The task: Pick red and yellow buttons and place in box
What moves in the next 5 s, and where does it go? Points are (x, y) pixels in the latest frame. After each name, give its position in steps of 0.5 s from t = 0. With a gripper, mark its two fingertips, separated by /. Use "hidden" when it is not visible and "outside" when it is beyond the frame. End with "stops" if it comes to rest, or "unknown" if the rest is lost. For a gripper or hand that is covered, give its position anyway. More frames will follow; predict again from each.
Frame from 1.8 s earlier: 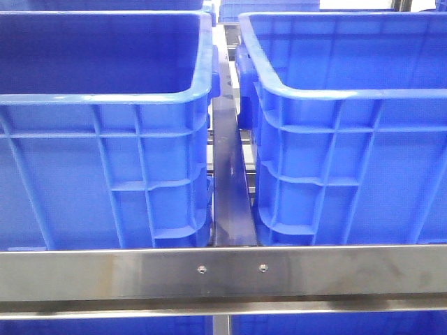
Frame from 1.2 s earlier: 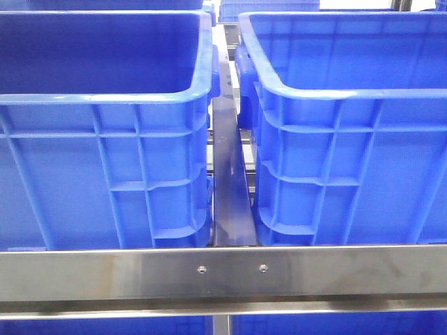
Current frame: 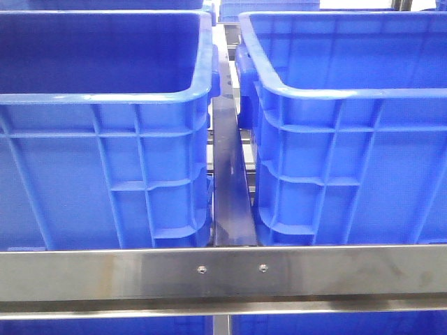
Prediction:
yellow push button: hidden hidden hidden hidden hidden (14, 61) (105, 33) (189, 30) (256, 29) stops
left gripper: outside (2, 91)/(0, 91) (21, 120)/(0, 120) (20, 127)/(1, 127) (20, 134)/(1, 134) (26, 82)/(10, 69) (117, 52)/(102, 33) (206, 47)/(188, 29) (277, 43)/(256, 26) stops

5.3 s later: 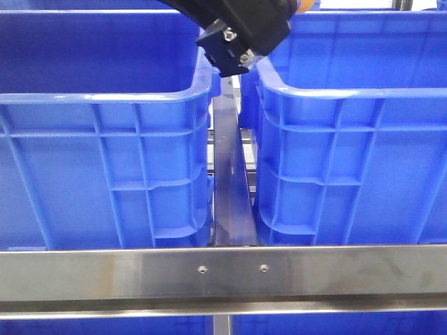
yellow push button: (256, 31) (256, 31) (256, 31) (256, 31) (256, 30) (256, 28) (252, 24) (263, 12) (311, 6) (370, 13) (391, 33)
left gripper: (277, 45)/(256, 27) (277, 45)/(256, 27) (277, 45)/(256, 27) (277, 45)/(256, 27) (278, 44)/(256, 27) (281, 42)/(254, 26) (294, 37)/(239, 25) (302, 33)/(230, 24) outside outside outside
right gripper: outside outside outside outside (301, 17)/(306, 0) (296, 16)/(300, 0) (292, 11)/(294, 0) (290, 8)/(290, 0) outside outside outside

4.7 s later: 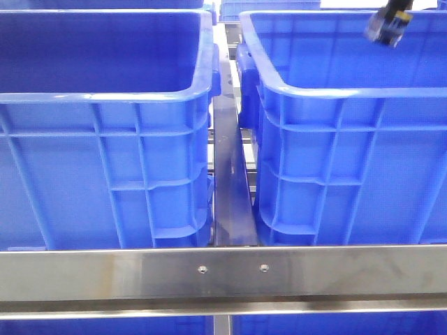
yellow push button: (393, 15) (389, 44) (384, 73) (381, 96) hidden hidden hidden hidden hidden hidden hidden
left gripper: outside outside outside outside outside outside (165, 14)/(143, 0) (102, 21)/(65, 0) (65, 46)/(23, 26) (68, 98)/(36, 90) (79, 112)/(54, 111)
right gripper: outside outside outside (367, 81)/(398, 81) (377, 44)/(414, 41) (387, 8)/(430, 0) outside outside outside outside outside

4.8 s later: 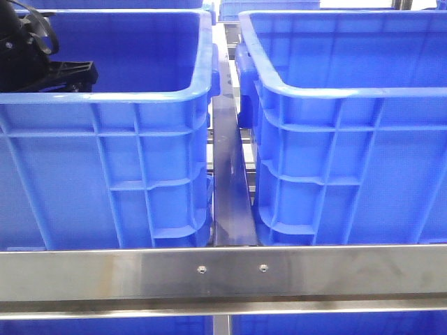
red push button: hidden hidden hidden (152, 9) (239, 1) (238, 1) (237, 1) (237, 1) (257, 0) (348, 4) (436, 27)
left gripper: (70, 129)/(43, 129) (92, 88)/(70, 83) (114, 46)/(96, 36) (164, 15)/(147, 6) (257, 0)/(234, 0) (256, 0)/(233, 0) (256, 0)/(233, 0) (264, 0)/(223, 5) (258, 0)/(211, 11) (238, 0)/(199, 14) (234, 0)/(196, 12)
right gripper: outside outside outside outside outside outside outside outside (294, 0)/(299, 0) (321, 0)/(326, 0) outside

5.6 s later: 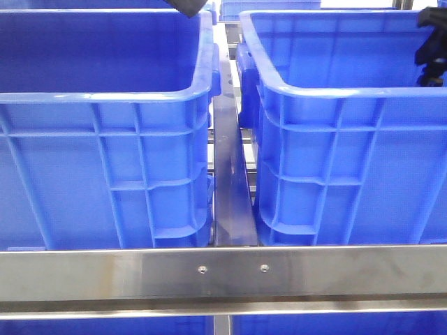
red push button: (434, 73) (425, 90) stops
right gripper: (418, 61)/(446, 64) (407, 84)/(440, 87) (401, 81)/(445, 84) (413, 33)/(446, 36) outside outside outside outside outside outside outside

